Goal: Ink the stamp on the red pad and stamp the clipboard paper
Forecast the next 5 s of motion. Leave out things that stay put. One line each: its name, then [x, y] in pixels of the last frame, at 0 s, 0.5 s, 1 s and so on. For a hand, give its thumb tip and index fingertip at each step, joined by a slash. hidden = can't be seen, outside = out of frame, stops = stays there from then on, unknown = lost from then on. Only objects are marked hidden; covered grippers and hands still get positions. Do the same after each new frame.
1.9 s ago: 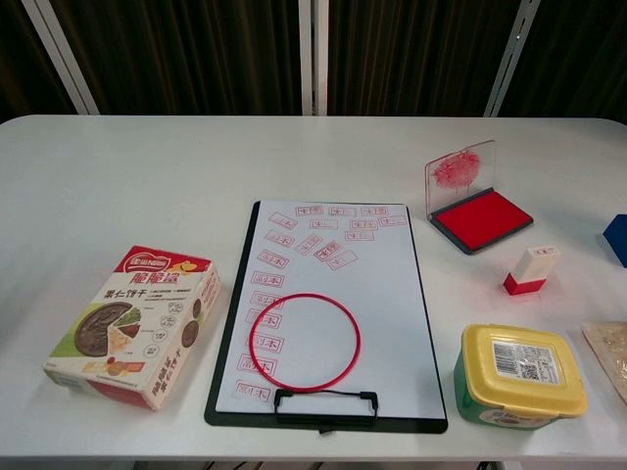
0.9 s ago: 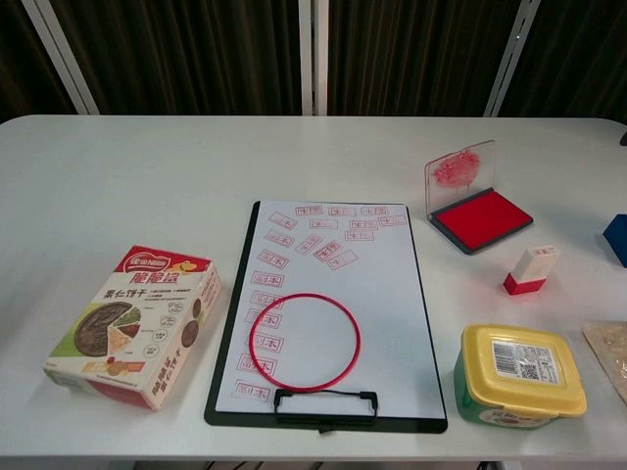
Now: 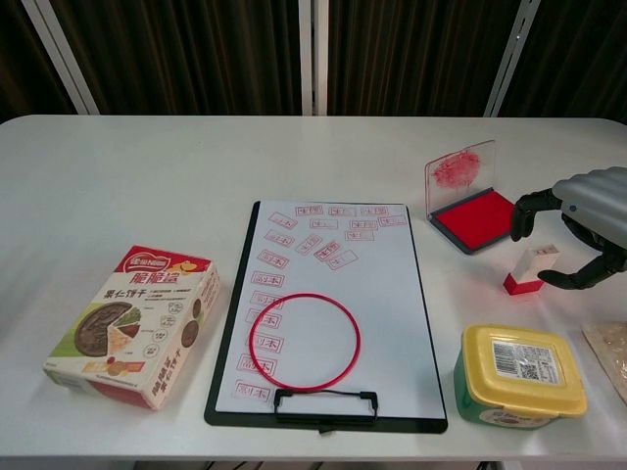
white and red stamp: [531, 270] [531, 270] [530, 267] [535, 226] [518, 184] [497, 196] [494, 203] [499, 191] [479, 181] [433, 198] [405, 208]
robot hand: [539, 275]/[515, 239] [531, 277]/[515, 251] [530, 271]/[520, 251] [534, 228]/[527, 211] [515, 183]/[508, 168] [495, 196]/[487, 182] [489, 207]/[481, 192] [493, 196]/[485, 181] [474, 186]/[465, 170] [428, 203]/[420, 187] [399, 212]/[392, 197]

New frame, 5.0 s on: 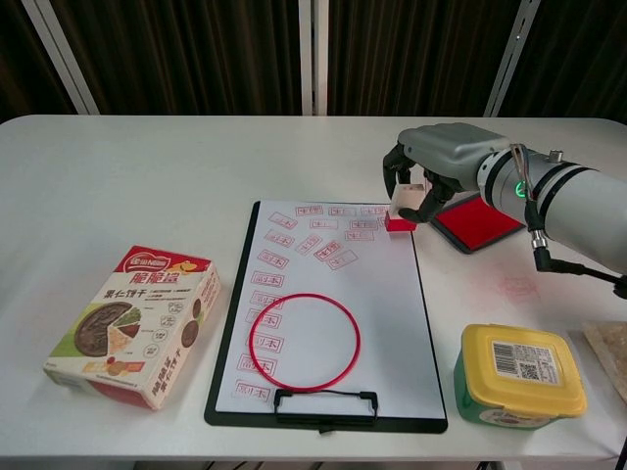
white and red stamp: [405, 208] [398, 210] [395, 216] [394, 219] [394, 213] [395, 182] [477, 207] [523, 254] [526, 270] [523, 273] [521, 273]
robot hand: [399, 212]/[392, 197] [392, 214]/[385, 200] [390, 221]/[382, 206] [388, 225]/[380, 210] [387, 221]/[381, 204] [390, 188]/[383, 171] [471, 215]/[464, 197] [518, 261]/[510, 243] [523, 277]/[514, 260] [523, 280]/[508, 262] [534, 282]/[503, 244]

